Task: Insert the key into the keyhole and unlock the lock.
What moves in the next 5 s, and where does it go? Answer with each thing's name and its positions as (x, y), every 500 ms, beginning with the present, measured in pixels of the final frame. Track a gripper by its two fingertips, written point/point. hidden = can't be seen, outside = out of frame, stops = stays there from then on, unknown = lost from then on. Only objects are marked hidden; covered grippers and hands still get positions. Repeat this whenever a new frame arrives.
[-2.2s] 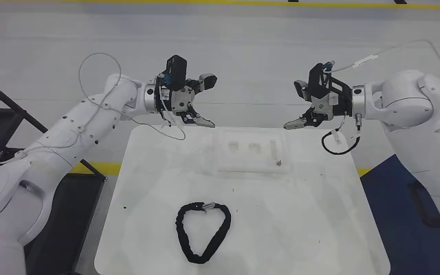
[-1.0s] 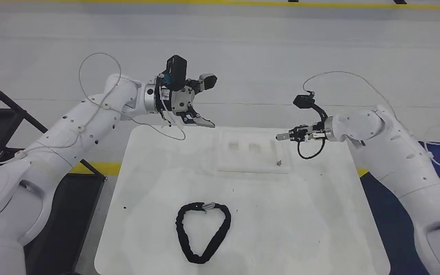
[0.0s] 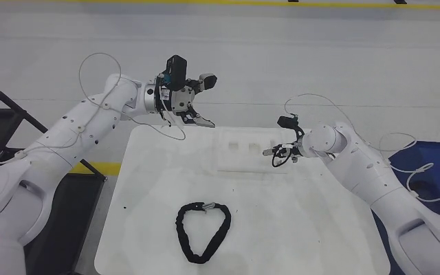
small silver key: (278, 164) (278, 164) (278, 164) (278, 164) (278, 162) (278, 161) (277, 159) (282, 151) (288, 141) (291, 135) (291, 135)
left gripper: (214, 126)/(217, 78) (214, 126)/(217, 78) (214, 126)/(217, 78) (214, 126)/(217, 78) (214, 126)/(217, 78) (214, 126)/(217, 78) (214, 126)/(217, 78) (214, 126)/(217, 78) (214, 126)/(217, 78) (213, 138)/(216, 91) (208, 165)/(213, 123)
right gripper: (263, 153)/(267, 151) (263, 153)/(267, 151) (268, 158)/(271, 154) (273, 163)/(276, 157) (275, 162)/(277, 156) (276, 159)/(277, 155) (276, 157)/(278, 154) (282, 150)/(284, 147) (290, 142)/(291, 139) (294, 137)/(296, 135) (294, 137)/(296, 135)

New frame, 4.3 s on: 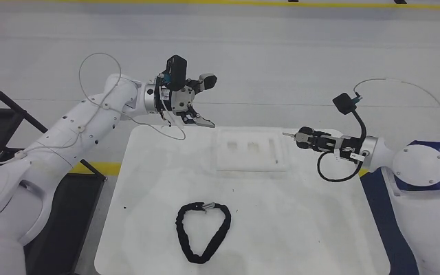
small silver key: (291, 135) (291, 135) (291, 135) (291, 135) (291, 135) (291, 135) (291, 135) (291, 135) (286, 145) (278, 158) (271, 170)
black chain lock: (203, 231) (203, 231) (203, 231) (203, 231) (203, 231) (203, 231) (203, 231) (203, 231) (210, 222) (220, 210) (229, 199)
left gripper: (214, 126)/(217, 78) (210, 154)/(214, 110) (205, 182)/(212, 142) (203, 199)/(212, 160) (204, 208)/(213, 170) (203, 221)/(209, 183) (204, 225)/(208, 188) (208, 217)/(211, 195) (218, 206)/(219, 192) (229, 196)/(228, 185) (240, 186)/(237, 179)
right gripper: (294, 137)/(296, 135) (294, 137)/(296, 135) (294, 137)/(296, 135) (294, 137)/(296, 135) (294, 137)/(296, 135) (294, 137)/(296, 135) (294, 137)/(296, 135) (294, 137)/(296, 135) (288, 147)/(290, 144) (281, 159)/(282, 156) (274, 170)/(275, 168)

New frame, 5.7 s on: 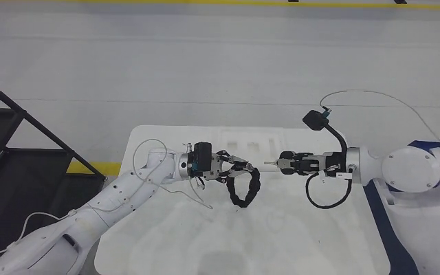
small silver key: (274, 163) (273, 167) (272, 170) (268, 171) (265, 172) (263, 173) (261, 172) (258, 168) (256, 163) (253, 165) (251, 171)
black chain lock: (243, 184) (245, 181) (247, 177) (248, 178) (250, 181) (251, 183) (250, 184) (242, 182) (232, 179) (225, 181) (224, 185)
left gripper: (250, 170)/(248, 164) (253, 172)/(252, 165) (256, 174)/(256, 166) (258, 174)/(257, 166) (259, 175)/(258, 167) (260, 176)/(260, 168) (259, 175)/(259, 168) (253, 173)/(252, 164) (246, 169)/(244, 159) (240, 171)/(239, 160) (240, 177)/(239, 165)
right gripper: (276, 164)/(278, 162) (275, 167)/(276, 165) (274, 171)/(275, 169) (270, 172)/(272, 170) (267, 172)/(269, 170) (265, 173)/(266, 171) (259, 173)/(264, 171) (253, 185)/(265, 166) (248, 199)/(266, 159) (254, 202)/(267, 148) (253, 192)/(257, 153)

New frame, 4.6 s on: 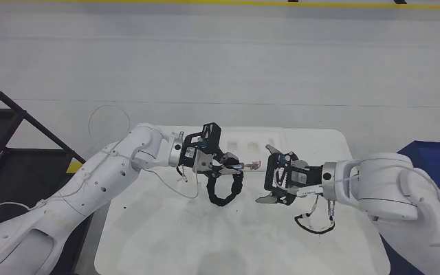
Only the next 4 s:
small silver key: (252, 166) (251, 172) (251, 172) (250, 173) (249, 175) (246, 192) (247, 224) (255, 232) (255, 232)
black chain lock: (225, 183) (224, 186) (226, 188) (228, 191) (232, 198) (230, 202) (225, 212) (227, 215) (227, 215)
left gripper: (240, 172)/(239, 161) (240, 178)/(239, 166) (240, 180)/(239, 168) (240, 181)/(239, 169) (238, 182)/(238, 171) (233, 196)/(236, 185) (232, 225)/(235, 217) (237, 217)/(244, 187) (223, 153)/(226, 107)
right gripper: (255, 201)/(266, 145) (252, 190)/(254, 155) (249, 181)/(250, 162) (247, 173)/(247, 167) (248, 174)/(255, 160) (251, 178)/(272, 145) (260, 179)/(289, 135) (260, 178)/(287, 137) (267, 162)/(283, 115)

